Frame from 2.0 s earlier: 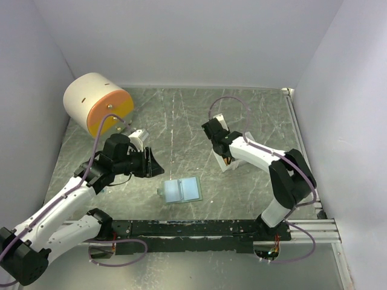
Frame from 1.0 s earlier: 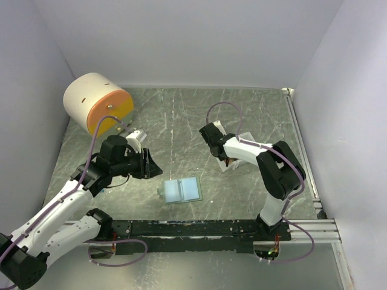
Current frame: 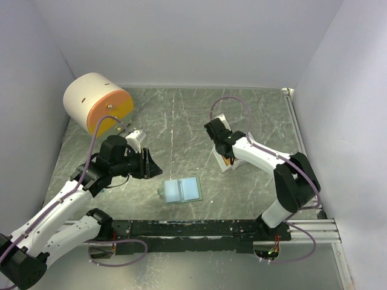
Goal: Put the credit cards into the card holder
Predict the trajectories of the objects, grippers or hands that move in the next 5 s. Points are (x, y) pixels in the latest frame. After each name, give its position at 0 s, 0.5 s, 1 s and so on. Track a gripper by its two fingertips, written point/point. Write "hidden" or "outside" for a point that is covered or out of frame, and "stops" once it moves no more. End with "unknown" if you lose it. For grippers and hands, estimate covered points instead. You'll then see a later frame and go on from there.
robot's left gripper: (156, 170)/(162, 171) (155, 170)/(162, 171) (159, 177)/(164, 177) (157, 174)/(163, 174) stops
robot's right gripper: (233, 148)/(234, 148) (231, 147)/(232, 146) (225, 143)/(226, 143) (226, 153)/(233, 151) (231, 154)/(236, 152) (237, 150)/(240, 148) (237, 150)/(240, 148) (239, 145)/(239, 145) (233, 147)/(238, 146) (237, 148)/(244, 152) (236, 158)/(240, 161)

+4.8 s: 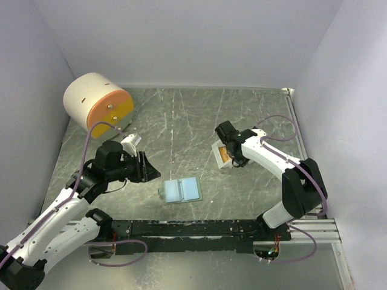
white card tray: (235, 150) (226, 155) (226, 155) (226, 155) (226, 154) stops
robot's left gripper: (154, 173)/(160, 173) (155, 174)/(161, 174) (159, 170)/(165, 171) (154, 165)/(160, 167) (151, 164)/(157, 166) (150, 163)/(157, 165) (150, 163)/(157, 165) (150, 163)/(157, 165) (150, 163)/(157, 165) (150, 163)/(157, 165) (153, 165)/(158, 166)
robot's right gripper: (238, 156)/(244, 162) (233, 165)/(237, 167) (231, 153)/(240, 155) (224, 148)/(232, 143) (224, 154)/(231, 148) (226, 150)/(229, 148) (227, 149)/(229, 147) (227, 150)/(228, 149) (229, 146)/(229, 145) (230, 138)/(231, 138) (219, 136)/(220, 136)

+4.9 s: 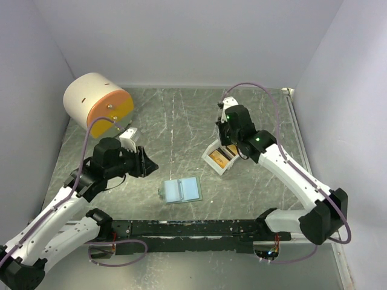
silver-white credit card: (218, 135) (205, 159) (190, 182) (187, 184) (186, 185) (185, 187) stops
robot's left gripper: (152, 165)/(158, 166) (162, 178)/(162, 178) (165, 189)/(165, 189) (164, 193)/(164, 193) (162, 194)/(162, 194) stops
robot's right gripper: (220, 135)/(221, 135) (207, 157)/(208, 157) (192, 176)/(193, 176) (188, 182)/(189, 182) (189, 180)/(190, 180) (186, 181)/(187, 181) (186, 181)/(186, 181) (186, 182)/(186, 182) stops

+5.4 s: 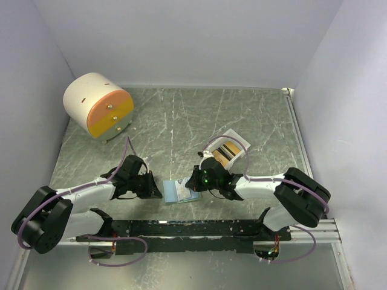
silver-white credit card: (183, 189) (181, 190) (181, 190) (181, 190) (181, 190) (180, 190) (179, 190) (177, 190) (173, 191) stops
robot's left gripper: (161, 196)/(162, 196) (161, 196)/(162, 196) (161, 196)/(162, 196) (161, 196)/(162, 196) (162, 195)/(162, 195) (162, 195)/(162, 195) (162, 196)/(162, 195) (162, 196)/(162, 195) (162, 196)/(163, 196) (162, 189)/(165, 189) (160, 166)/(166, 167)
robot's right gripper: (186, 186)/(187, 185) (185, 186)/(185, 186) (185, 184)/(186, 184) (183, 184)/(189, 184) (183, 184)/(191, 184) (179, 188)/(185, 188) (181, 188)/(188, 188) (177, 190)/(182, 189) (174, 192)/(179, 191) (175, 182)/(181, 180) (205, 150)/(214, 148)

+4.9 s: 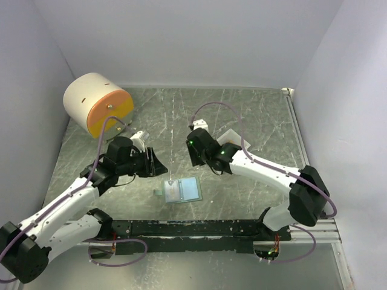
robot's left gripper: (161, 170)/(167, 170) (156, 167)/(162, 169) stops
robot's right gripper: (193, 158)/(202, 155) (224, 146)/(233, 143) (222, 148)/(232, 144) (224, 150)/(232, 146) (225, 151)/(229, 149) (225, 150)/(229, 148) (220, 151)/(229, 147) (224, 148)/(226, 147) (227, 146)/(228, 146) (230, 142)/(231, 142) (229, 143)/(230, 143)

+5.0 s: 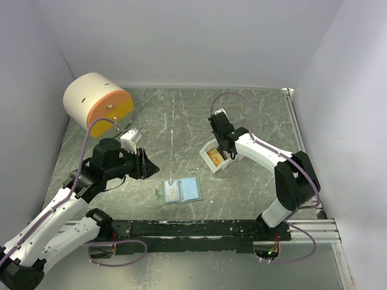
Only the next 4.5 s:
robot's right gripper: (229, 144)/(230, 143) (226, 145)/(226, 144) (227, 146)/(228, 145) (226, 149)/(227, 148) (224, 149)/(225, 149) (224, 149)/(225, 149) (222, 150)/(224, 149) (221, 147)/(222, 147) (217, 149)/(225, 145) (219, 151)/(227, 147)

